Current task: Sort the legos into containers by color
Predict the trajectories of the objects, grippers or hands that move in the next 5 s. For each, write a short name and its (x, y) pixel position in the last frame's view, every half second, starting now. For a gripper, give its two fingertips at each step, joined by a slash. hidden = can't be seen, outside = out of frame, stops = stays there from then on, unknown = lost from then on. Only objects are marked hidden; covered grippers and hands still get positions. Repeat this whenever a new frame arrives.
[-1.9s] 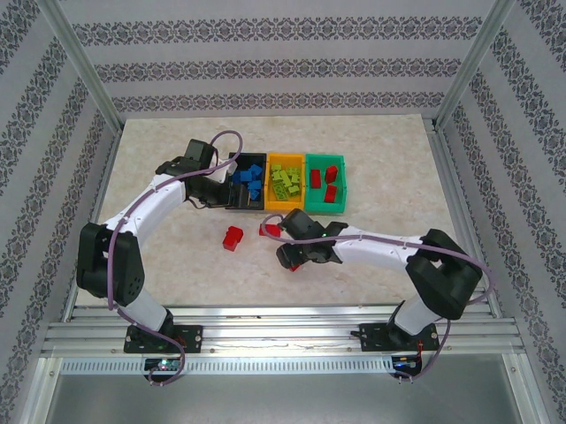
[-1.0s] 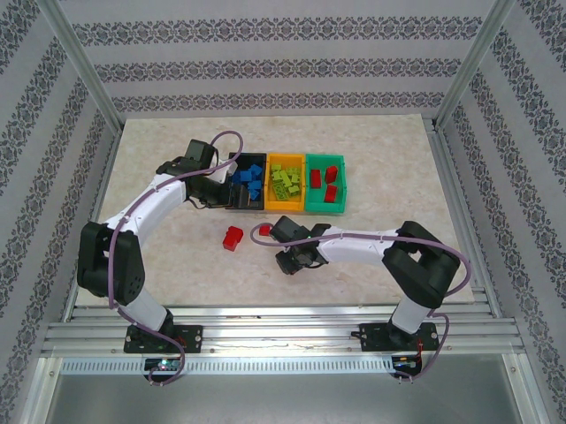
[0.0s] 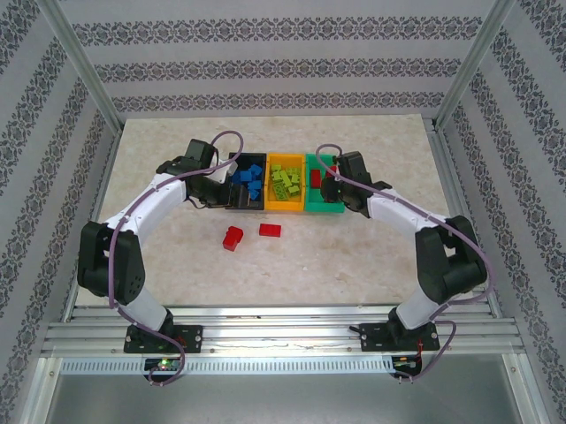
long red lego brick: (270, 230) (270, 230) (270, 230) (270, 230) hidden (272, 234) (297, 213) (321, 185) hidden (320, 178) (320, 178)
long red lego brick: (315, 178) (316, 178) (316, 178) (317, 178) (317, 178) (317, 178) (317, 178) (317, 178) (315, 188) hidden (315, 191)
robot's left gripper: (230, 203)/(246, 202) (230, 203)/(245, 203) (230, 203)/(245, 203) (227, 203)/(243, 203) (222, 204)/(239, 205) (220, 203)/(237, 204) (222, 203)/(238, 204) (222, 203)/(238, 204) (222, 204)/(239, 205) (223, 204)/(239, 205) (224, 212)/(240, 211)
robot's right gripper: (325, 187)/(332, 187) (315, 183)/(327, 184) (294, 212)/(307, 209) (267, 237)/(282, 227) (262, 236)/(276, 224) (271, 234)/(276, 229) (292, 225)/(299, 223) (322, 191)/(329, 191) (313, 177)/(327, 179) (310, 195)/(324, 197) (305, 210)/(321, 210)

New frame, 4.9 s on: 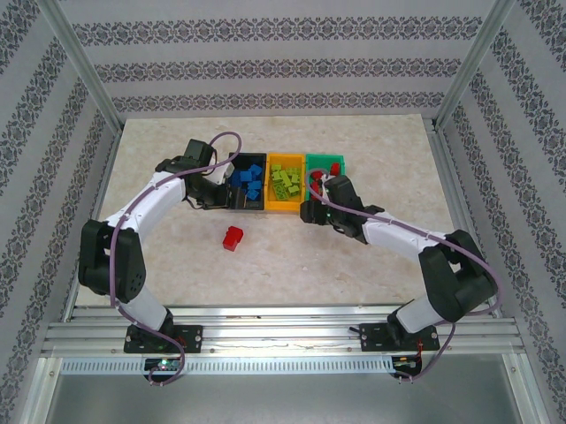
small red lego brick: (230, 243) (230, 243) (230, 243) (230, 244) (231, 243) (243, 222) (258, 197) (277, 175) (305, 158) (318, 169) (328, 184)
robot's left gripper: (225, 205)/(242, 205) (215, 229)/(232, 227) (216, 240)/(232, 238) (219, 246)/(234, 246) (224, 245)/(233, 245) (231, 234)/(239, 234) (247, 205)/(254, 205) (264, 184)/(271, 183) (290, 159)/(298, 159) (304, 169)/(315, 170) (298, 171)/(316, 173)
robot's right gripper: (304, 209)/(319, 209) (308, 212)/(323, 211) (304, 213)/(320, 212) (303, 216)/(318, 215) (303, 215)/(319, 214) (318, 217)/(335, 217) (332, 229)/(349, 229) (339, 229)/(355, 229) stops

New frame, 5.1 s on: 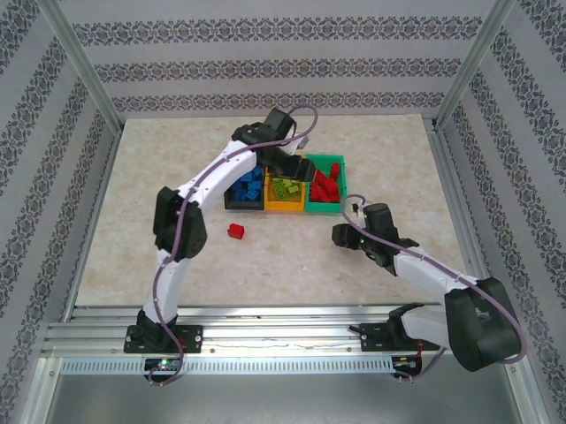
small red lego brick: (236, 231) (236, 231) (236, 231) hidden hidden hidden hidden (317, 176) hidden (317, 179) (317, 179)
robot's left gripper: (292, 175)/(309, 177) (228, 207)/(245, 203) (199, 209)/(213, 199) (193, 220)/(207, 210) (195, 219)/(208, 210) (196, 218)/(209, 208) (197, 218)/(209, 208) (197, 219)/(210, 209) (195, 215)/(208, 205) (186, 205)/(200, 196) (174, 200)/(191, 188)
robot's right gripper: (335, 231)/(352, 232) (285, 234)/(301, 230) (235, 223)/(251, 217) (226, 228)/(242, 222) (232, 234)/(239, 229) (252, 213)/(259, 210) (305, 168)/(312, 169) (312, 159)/(324, 162) (314, 175)/(330, 177) (360, 192)/(385, 195) (394, 200)/(426, 211)

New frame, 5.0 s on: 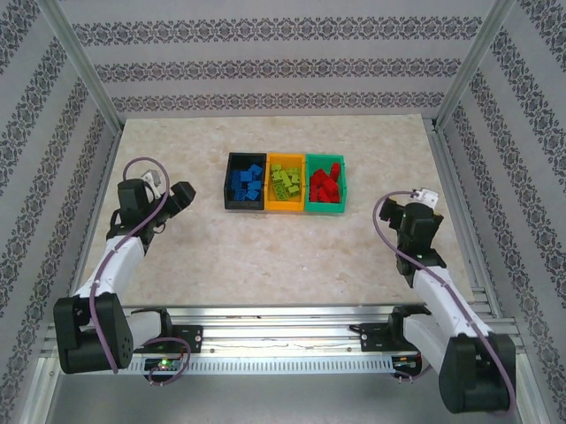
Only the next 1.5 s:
robot's left gripper: (174, 201)/(191, 188) (143, 209)/(166, 191) (137, 214)/(165, 202) (160, 202)/(189, 199)
robot's right gripper: (394, 200)/(425, 211) (392, 192)/(423, 203) (373, 199)/(404, 202) (373, 191)/(403, 194)

